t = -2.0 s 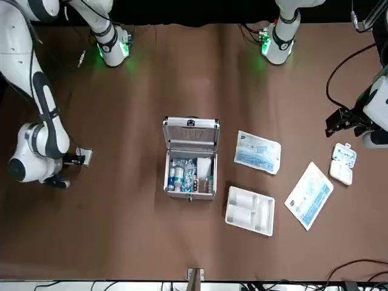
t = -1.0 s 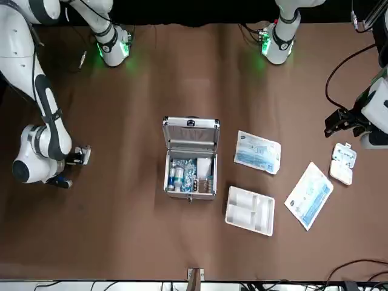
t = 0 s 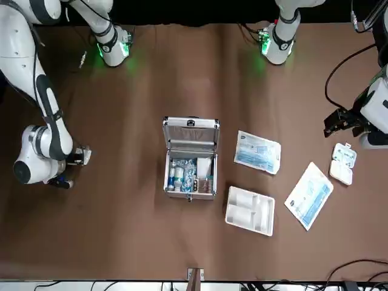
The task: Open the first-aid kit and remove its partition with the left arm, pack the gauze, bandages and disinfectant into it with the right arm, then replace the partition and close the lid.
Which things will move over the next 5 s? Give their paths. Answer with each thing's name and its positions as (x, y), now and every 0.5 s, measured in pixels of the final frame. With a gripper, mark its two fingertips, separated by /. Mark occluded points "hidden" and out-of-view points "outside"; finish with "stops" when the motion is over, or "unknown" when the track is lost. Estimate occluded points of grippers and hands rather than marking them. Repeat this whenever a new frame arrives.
white gauze packet: (83, 156) (104, 165) (127, 174) (161, 181) (183, 180) (196, 178) stops
left gripper: (83, 159)/(83, 156) (104, 169)/(104, 165) (126, 178)/(126, 174) (159, 184)/(161, 180) (179, 183)/(181, 179) (192, 181)/(195, 176) (191, 186)/(194, 181) (166, 190)/(170, 184) (119, 190)/(126, 182) (81, 183)/(84, 178) (48, 176)/(49, 172)

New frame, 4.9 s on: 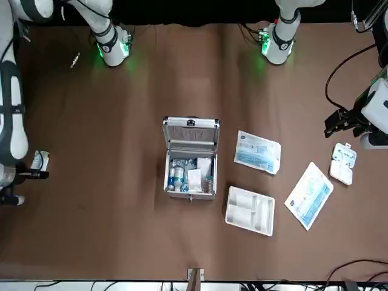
blue and white bandage packet: (39, 164) (39, 164) (39, 164) (38, 164) (58, 171) (92, 174) (130, 174) (159, 175) (187, 176) (193, 178) (195, 179)
left gripper: (47, 178)/(48, 173) (50, 167)/(50, 163) (50, 167)/(50, 162) (46, 166)/(46, 162) (62, 175)/(62, 171) (95, 179)/(96, 174) (132, 180)/(134, 175) (162, 178)/(164, 173) (191, 175)/(193, 170) (196, 176)/(199, 170) (195, 178)/(198, 171)
right gripper: (326, 138)/(325, 130) (326, 138)/(325, 130) (326, 138)/(324, 130) (326, 138)/(324, 130) (326, 138)/(324, 130) (325, 137)/(324, 130) (325, 137)/(324, 130) (325, 137)/(323, 130) (324, 137)/(323, 130) (321, 141)/(319, 134) (298, 158)/(296, 152)

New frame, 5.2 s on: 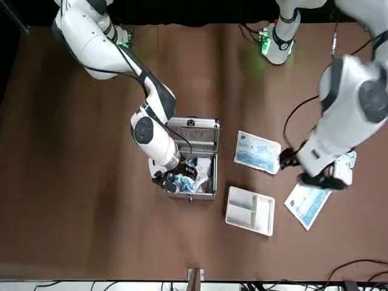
white partition tray: (250, 211) (250, 211) (250, 211) (250, 211) (250, 211) (250, 211) (250, 211) (250, 212) (253, 214) (256, 205) (243, 188)
left gripper: (194, 179)/(198, 172) (160, 187)/(164, 180) (110, 192)/(114, 186) (64, 188)/(67, 182) (45, 181)/(49, 175) (44, 179)/(47, 173) (44, 173)/(47, 166) (46, 169)/(49, 162) (39, 163)/(43, 156) (29, 141)/(32, 134) (27, 127)/(31, 120)
right gripper: (282, 170)/(280, 163) (265, 192)/(262, 186) (252, 204)/(249, 197) (248, 206)/(245, 199) (248, 207)/(246, 201) (250, 208)/(249, 202) (251, 207)/(250, 204) (252, 207)/(250, 204) (254, 207)/(253, 205) (256, 197)/(255, 195) (244, 181)/(243, 178)

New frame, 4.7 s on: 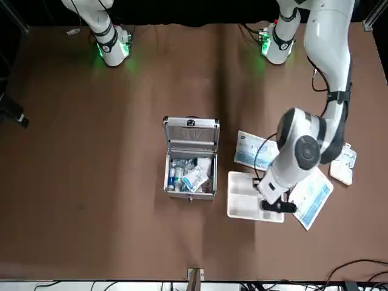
white partition tray: (256, 197) (231, 181) (206, 165) (200, 166) (196, 167) (195, 167) (194, 167) (193, 167) stops
left gripper: (25, 127)/(29, 121) (29, 127)/(32, 120) (33, 126)/(36, 119) (28, 126)/(31, 120) (30, 126)/(33, 120) (31, 127)/(34, 121) (31, 127)/(34, 121) (30, 128)/(33, 122) (29, 129)/(32, 123) (31, 131)/(34, 125) (32, 132)/(35, 126)
right gripper: (256, 189)/(255, 187) (233, 173)/(232, 171) (209, 158)/(208, 155) (203, 159)/(202, 156) (199, 160)/(198, 158) (198, 160)/(197, 158) (197, 160)/(196, 158) (196, 161)/(195, 158) stops

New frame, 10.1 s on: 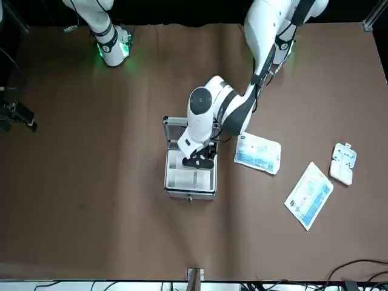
silver first-aid case with hinged lid: (191, 158) (191, 158) (191, 158) (191, 158) (191, 158) (191, 161) (190, 170) (190, 173) stops
left gripper: (35, 132)/(38, 126) (34, 132)/(37, 126) (34, 132)/(37, 126) (34, 131)/(37, 125) (34, 131)/(37, 125) (35, 130)/(38, 124) (42, 125)/(44, 119) stops
right gripper: (195, 160)/(190, 154) (205, 149)/(200, 143) (214, 125)/(209, 118) (210, 115)/(205, 109) (201, 123)/(196, 117) (197, 132)/(193, 126) (196, 141)/(190, 134) (200, 141)/(195, 133) (224, 126)/(221, 118) (268, 119)/(266, 111) (295, 121)/(293, 113)

